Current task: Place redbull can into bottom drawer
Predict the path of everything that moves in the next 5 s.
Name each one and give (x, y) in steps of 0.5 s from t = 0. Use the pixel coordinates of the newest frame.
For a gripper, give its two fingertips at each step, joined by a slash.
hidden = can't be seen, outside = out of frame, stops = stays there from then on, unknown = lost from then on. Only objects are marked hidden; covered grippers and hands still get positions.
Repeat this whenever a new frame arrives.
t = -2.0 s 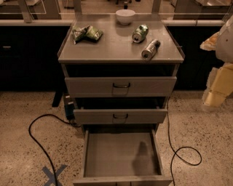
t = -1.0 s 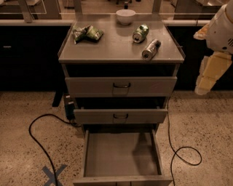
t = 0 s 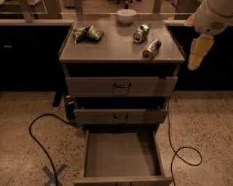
robot gripper with yellow fingers: (192, 68)/(185, 24) (183, 62)/(171, 22) (178, 58)/(165, 19) (174, 56)/(162, 17) (167, 55)/(153, 17) (162, 56)/(145, 20) (161, 58)/(143, 22) (162, 58)/(144, 22) (161, 57)/(144, 21) (161, 56)/(144, 20) (163, 57)/(146, 21)

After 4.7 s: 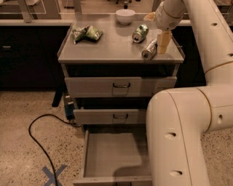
silver and blue Red Bull can: (151, 49) (151, 49) (151, 49) (151, 49) (151, 49) (151, 49) (154, 50) (155, 49) (157, 49) (158, 49) (162, 49)
robot gripper with yellow fingers: (161, 56)/(144, 19) (164, 58)/(147, 22) (166, 61)/(151, 26) (166, 65)/(150, 30) (161, 70)/(143, 39) (159, 69)/(144, 40) (153, 64)/(144, 45) (151, 62)/(144, 49) (151, 62)/(145, 53) (151, 62)/(145, 53) (162, 71)/(144, 39)

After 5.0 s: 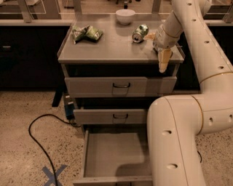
robot gripper with yellow fingers: (162, 71)/(144, 39) (162, 70)/(145, 37) (161, 66)/(148, 31) (161, 63)/(154, 27) (162, 60)/(161, 22) (161, 61)/(163, 22) (160, 60)/(163, 23) (156, 57)/(163, 23) (153, 54)/(162, 24) (150, 52)/(160, 25) (148, 52)/(158, 26)

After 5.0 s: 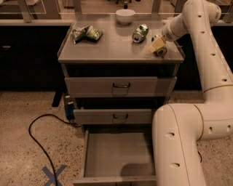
silver and blue Red Bull can: (159, 46) (159, 45) (160, 45) (161, 45) (162, 45) (162, 45) (161, 45) (159, 45) (158, 46) (157, 44) (154, 36)
robot gripper with yellow fingers: (148, 52)/(158, 26) (148, 52)/(158, 28) (147, 52)/(158, 29) (147, 52)/(157, 31) (150, 49)/(156, 37) (151, 48)/(156, 39) (150, 46)/(155, 39) (149, 47)/(154, 39) (147, 48)/(152, 39) (147, 46)/(151, 38) (143, 38)/(148, 29)

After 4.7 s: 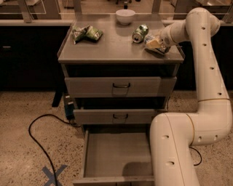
silver and blue Red Bull can: (157, 44) (153, 33) (149, 29) (146, 30) (145, 32) (142, 38) (139, 51) (134, 58) (131, 55) (131, 55) (134, 62)
robot gripper with yellow fingers: (146, 45)/(151, 37) (142, 34)/(147, 25) (138, 29)/(143, 21) (134, 31)/(139, 22) (132, 33)/(137, 25) (130, 38)/(135, 30) (127, 50)/(132, 43) (121, 57)/(126, 50) (117, 54)/(122, 46) (117, 55)/(122, 46) (120, 61)/(125, 53)

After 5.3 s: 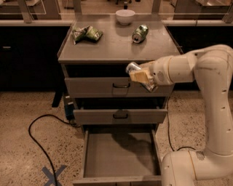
silver and blue Red Bull can: (142, 77) (152, 94) (155, 102) (154, 106) (152, 116) (151, 124) (150, 124) (143, 125) (138, 126) (135, 130) (134, 136)
robot gripper with yellow fingers: (130, 76)/(134, 68) (140, 92)/(145, 84) (143, 100)/(148, 92) (144, 104)/(147, 96) (143, 114)/(146, 107) (141, 121)/(144, 116) (141, 121)/(144, 116) (134, 121)/(137, 117) (130, 123)/(133, 119) (127, 126)/(130, 122) (126, 132)/(129, 128)

